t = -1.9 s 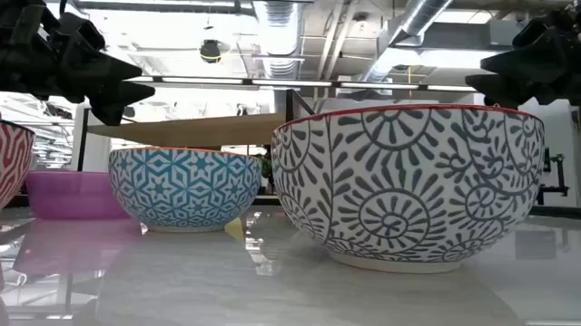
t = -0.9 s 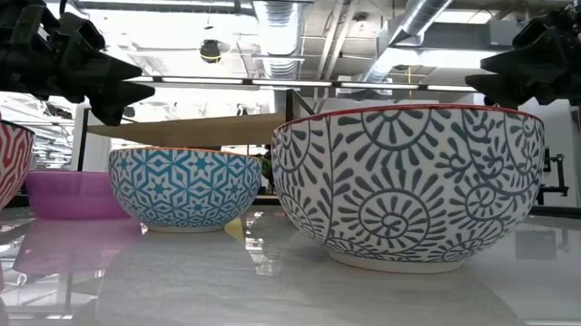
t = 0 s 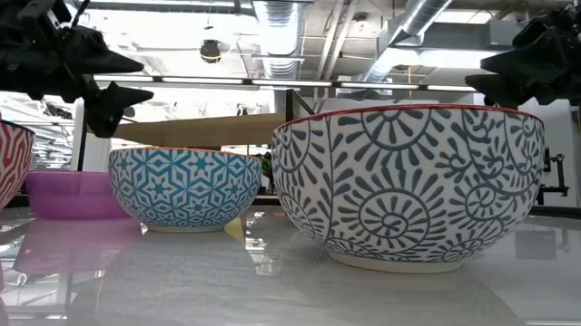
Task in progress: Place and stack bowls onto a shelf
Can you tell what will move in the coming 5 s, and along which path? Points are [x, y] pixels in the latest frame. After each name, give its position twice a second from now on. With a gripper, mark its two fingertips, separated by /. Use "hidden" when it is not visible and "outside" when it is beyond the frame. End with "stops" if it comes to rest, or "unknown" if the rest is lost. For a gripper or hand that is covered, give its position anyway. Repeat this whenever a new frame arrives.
light blue star-patterned bowl: [185, 188] [185, 188] [185, 188] [185, 188] [185, 188] [185, 188] [185, 188] [185, 188] [185, 188] [172, 187] [191, 116]
robot's left gripper: [152, 96]/[143, 73] [158, 35]/[150, 5] outside outside [203, 5]/outside [196, 73]/[198, 47] [158, 148]/[167, 140] [142, 151]/[160, 146] [137, 170]/[152, 168] [144, 180]/[147, 179] [160, 160]/[160, 160]
robot's right gripper: [487, 69]/[471, 85] [487, 69]/[471, 85] [487, 67]/[471, 84] [487, 50]/[475, 76] [476, 32]/[466, 57] [477, 29]/[466, 52] [476, 42]/[466, 65] [476, 44]/[466, 67] [475, 53]/[467, 75] [475, 58]/[467, 79] [475, 60]/[467, 81]

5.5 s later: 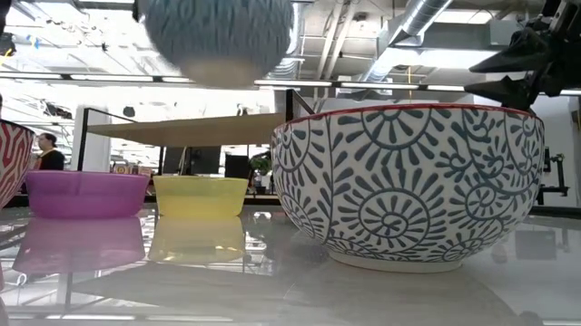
light blue star-patterned bowl: [218, 27] [252, 33] [221, 84] [202, 101] [179, 107] [168, 112] stops
robot's left gripper: [196, 52]/[196, 52] [229, 42]/[229, 42] [199, 80]/[199, 80] [179, 102]/[179, 102] [153, 101]/[153, 101] [144, 115]/[144, 115] [146, 114]/[146, 114] [142, 115]/[149, 114] [135, 114]/[155, 114] [149, 92]/[168, 85] [199, 40]/[211, 21]
robot's right gripper: [476, 69]/[468, 89] [476, 76]/[469, 96] [474, 77]/[468, 96] [472, 79]/[467, 98] [472, 85]/[468, 103] stops

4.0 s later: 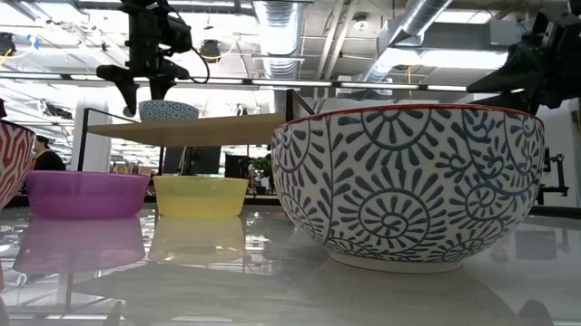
robot's left gripper: [135, 114]/[155, 114] [149, 92]/[168, 85] [199, 40]/[211, 21] [248, 44]/[266, 13] [253, 110]/[286, 91] [280, 146]/[319, 128] [282, 159]/[324, 142] [287, 178]/[328, 163] [297, 183]/[337, 166] [308, 196]/[341, 183] [322, 193]/[324, 192]

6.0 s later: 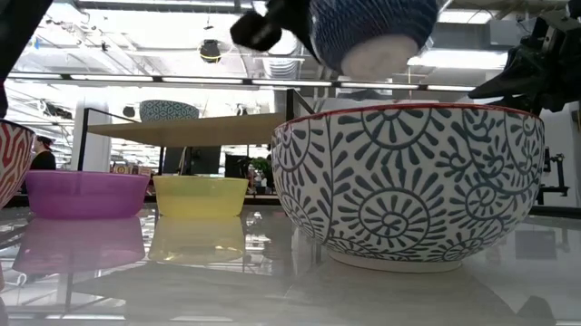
dark blue patterned bowl: [372, 26] [299, 27] [255, 48] [206, 60] [170, 66] [171, 80] [174, 85] [179, 86] [178, 88] [176, 92] [175, 95]
robot's left gripper: [329, 61]/[329, 61] [271, 46]/[271, 46] [238, 57]/[238, 57] [191, 64]/[191, 64] [144, 69]/[144, 69] [152, 87]/[152, 87] [153, 88]/[153, 88] [157, 90]/[157, 90] [158, 94]/[158, 94] [154, 96]/[154, 96] [152, 97]/[152, 97]
robot's right gripper: [473, 94]/[469, 112] [472, 101]/[470, 118] [470, 105]/[468, 121] [466, 107]/[466, 122] [462, 110]/[463, 124] stops

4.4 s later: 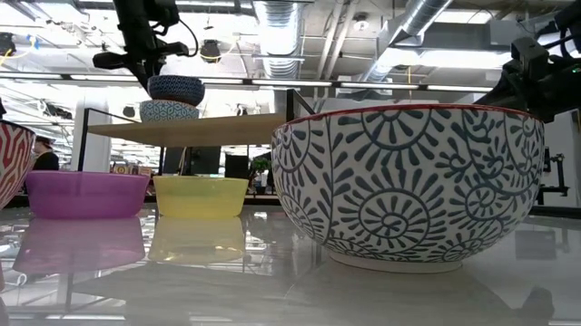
dark blue patterned bowl: [176, 91] [175, 94] [172, 98] [171, 99] stops
robot's left gripper: [154, 96]/[154, 96] [152, 97]/[152, 97] [151, 103]/[151, 103] [148, 106]/[148, 106] [146, 106]/[151, 106] [141, 104]/[160, 102] [136, 80]/[149, 77] [146, 82]/[146, 82] [157, 71]/[157, 71] [201, 39]/[203, 36] outside

